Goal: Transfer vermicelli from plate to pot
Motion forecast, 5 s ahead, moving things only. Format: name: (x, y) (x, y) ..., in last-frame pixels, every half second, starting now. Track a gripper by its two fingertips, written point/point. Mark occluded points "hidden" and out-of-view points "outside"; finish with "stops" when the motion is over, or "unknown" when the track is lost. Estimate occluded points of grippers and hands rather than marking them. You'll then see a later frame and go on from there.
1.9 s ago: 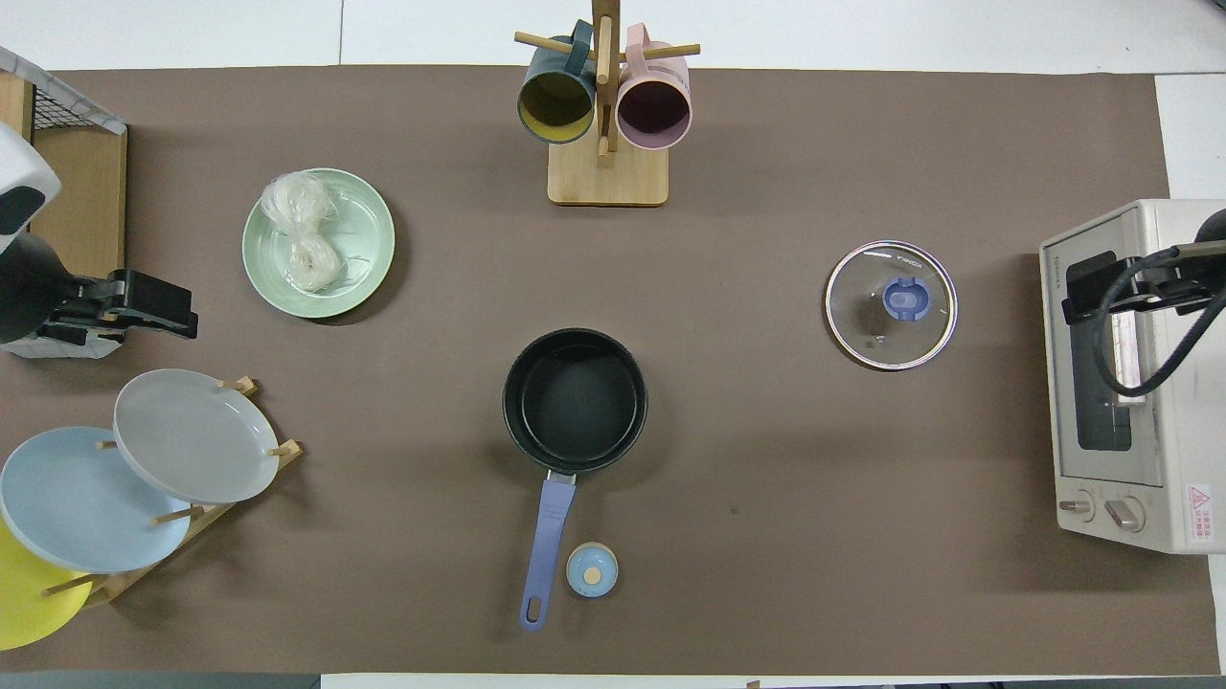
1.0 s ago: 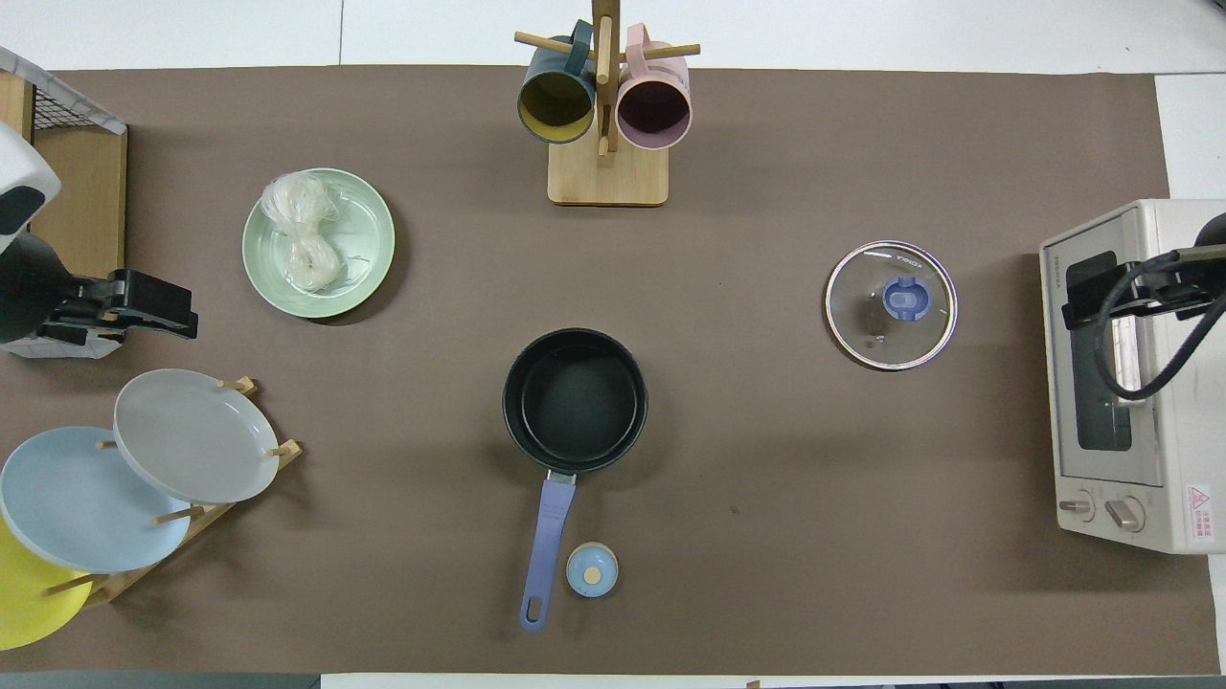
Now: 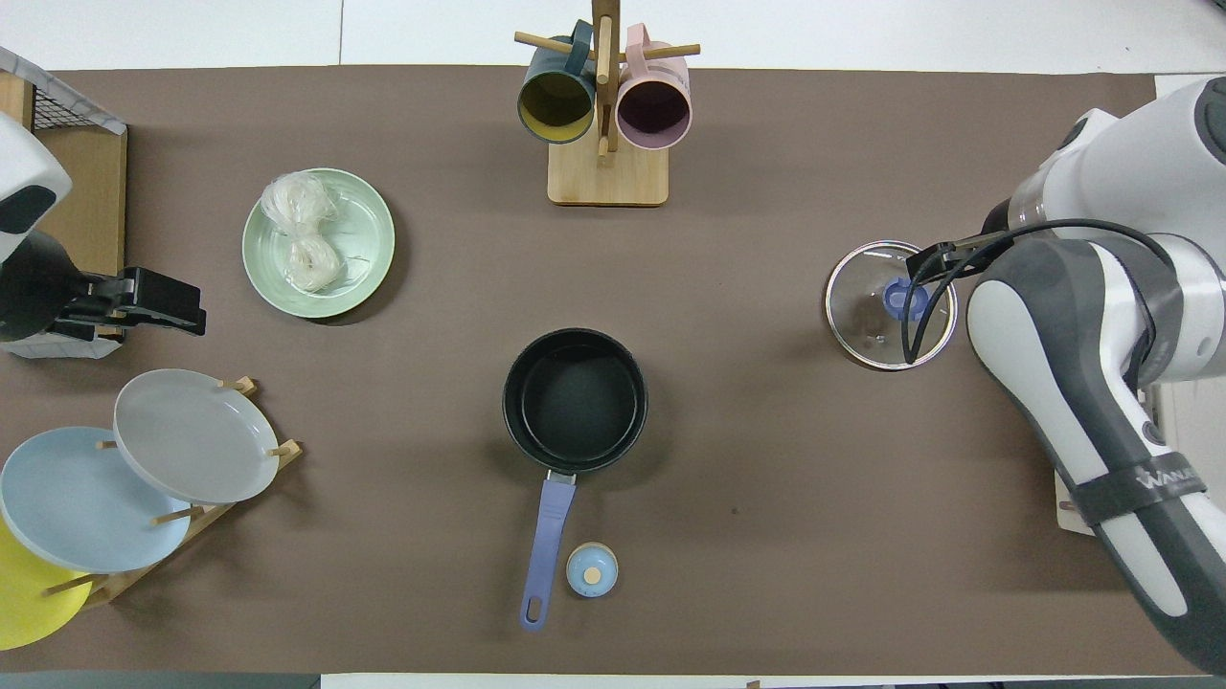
white vermicelli bundle: (303, 230) (303, 230) (303, 230) (303, 230) (303, 230) (305, 232) (306, 232) (308, 211) (469, 305) (512, 343) (544, 374)
glass lid with blue knob: (891, 304) (891, 304) (891, 304) (891, 304) (887, 306) (871, 302) (846, 290) (841, 287) (837, 291) (821, 295) (805, 300)
robot's left gripper: (192, 320)/(86, 326) (192, 319)/(86, 325) (202, 300)/(99, 312) (290, 252)/(209, 263) (329, 224)/(261, 237) (329, 228)/(264, 246) (315, 233)/(289, 240) (310, 207)/(291, 213) (460, 291)/(435, 300) (591, 419)/(571, 426) (582, 402)/(563, 410)
robot's right gripper: (999, 258)/(920, 274) (967, 270)/(895, 288) (937, 281)/(870, 297) (933, 284)/(867, 300) (919, 288)/(874, 299) (903, 283)/(858, 296) (877, 267)/(829, 282) (875, 265)/(826, 280) (872, 268)/(821, 282) (858, 275)/(807, 288) (828, 285)/(775, 295)

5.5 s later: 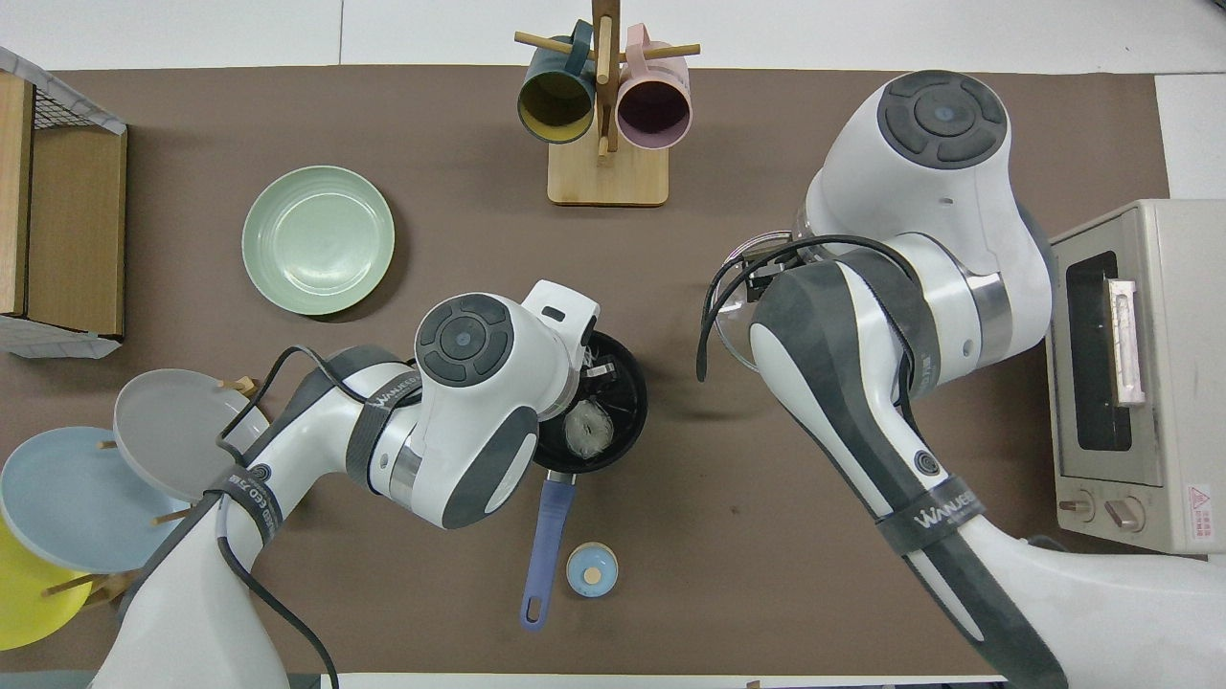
glass lid with blue knob: (789, 304) (757, 310) (606, 381) hidden hidden hidden hidden (575, 398) stops
robot's left gripper: (589, 389)/(560, 400) (466, 289)/(386, 321) (218, 294)/(118, 311) (222, 307)/(121, 321) (203, 307)/(97, 320) stops
robot's right gripper: (822, 285)/(768, 295) (795, 292)/(740, 299) (676, 345)/(619, 347) (608, 384)/(553, 387) (601, 388)/(548, 391) (604, 391)/(551, 394) (600, 390)/(548, 391) (609, 388)/(538, 389) (716, 327)/(629, 320) (965, 297)/(859, 296) (1070, 301)/(963, 301)

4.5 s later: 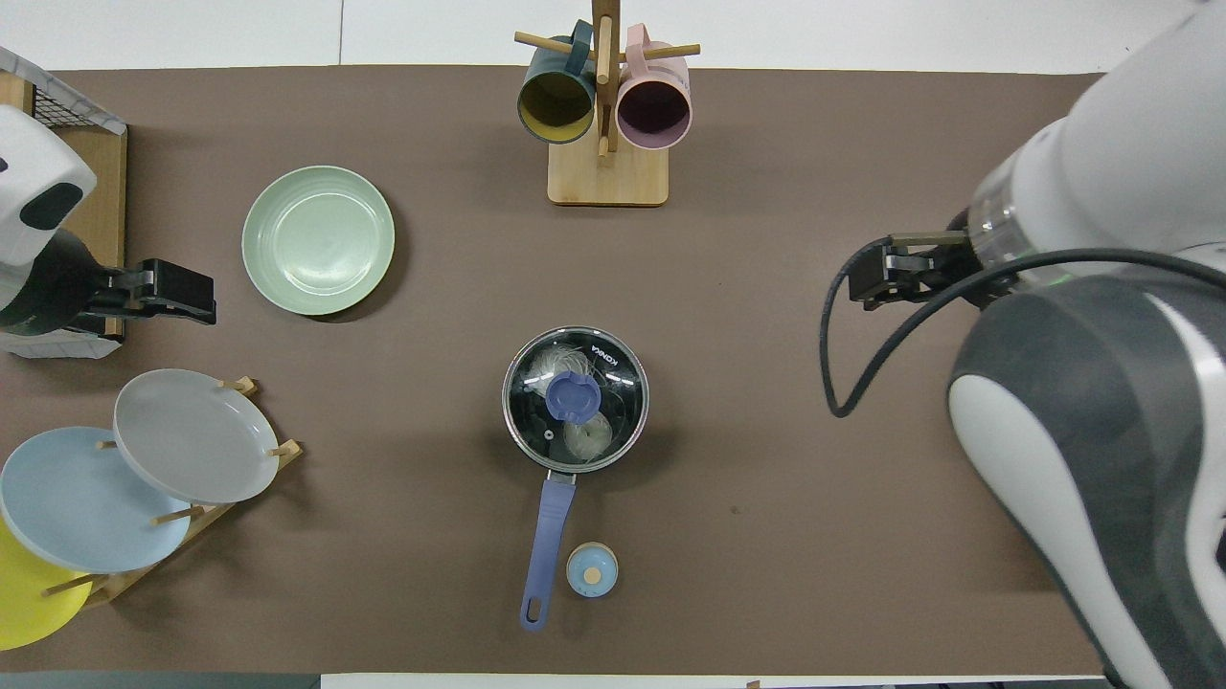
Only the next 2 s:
robot's left gripper: (202, 309)/(97, 319) (205, 309)/(99, 317) (218, 308)/(112, 315) (216, 334)/(110, 341) (222, 329)/(118, 339)
robot's right gripper: (969, 298)/(863, 296) (1071, 301)/(964, 301) (1114, 299)/(1008, 305) (1132, 323)/(1027, 328) (1149, 308)/(1042, 311)

